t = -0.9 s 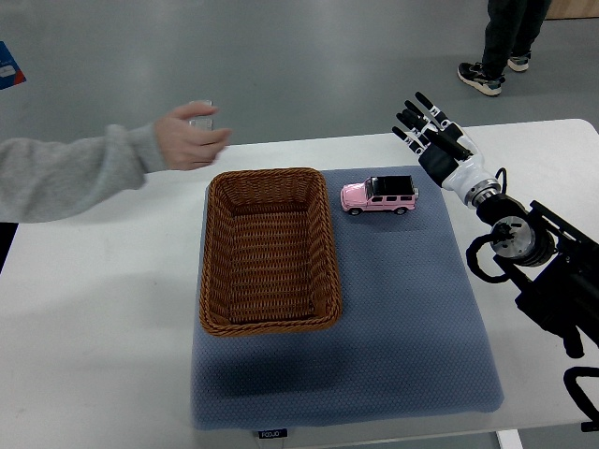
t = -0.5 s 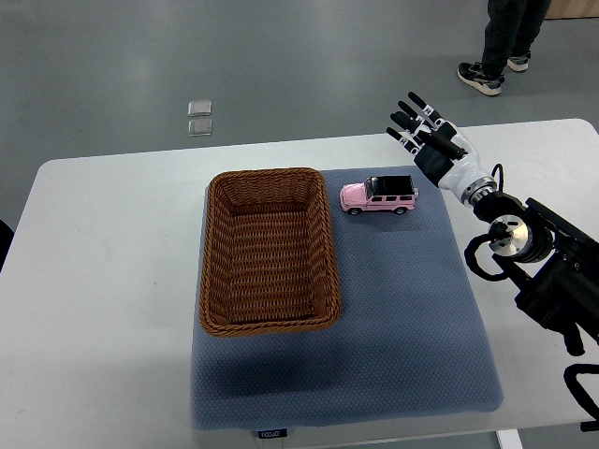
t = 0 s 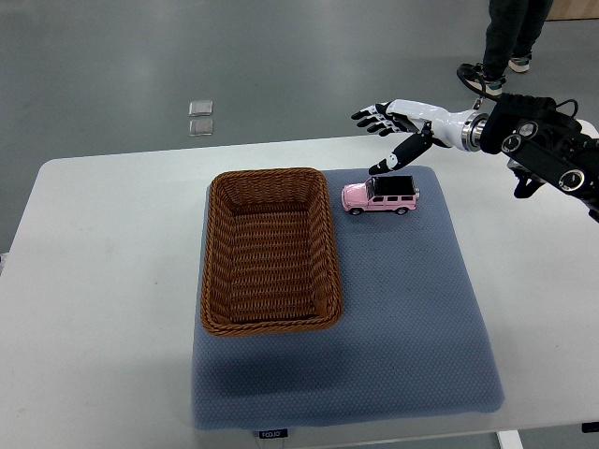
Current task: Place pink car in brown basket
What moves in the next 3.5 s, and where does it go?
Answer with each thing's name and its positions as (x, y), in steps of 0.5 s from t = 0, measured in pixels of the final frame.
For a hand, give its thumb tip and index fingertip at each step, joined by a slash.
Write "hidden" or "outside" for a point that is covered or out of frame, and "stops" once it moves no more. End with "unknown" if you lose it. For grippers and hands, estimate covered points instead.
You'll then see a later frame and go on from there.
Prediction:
pink toy car: (379, 195) (379, 195) (379, 195) (394, 164) (332, 159) (264, 193) (255, 220) (266, 233)
black and white robot hand: (372, 171)/(353, 117) (390, 207)/(365, 156) (383, 216)/(360, 179) (396, 177)/(376, 146) (335, 169)/(313, 141) (266, 202)/(243, 174) (265, 183)/(251, 143) (291, 122)/(291, 63)

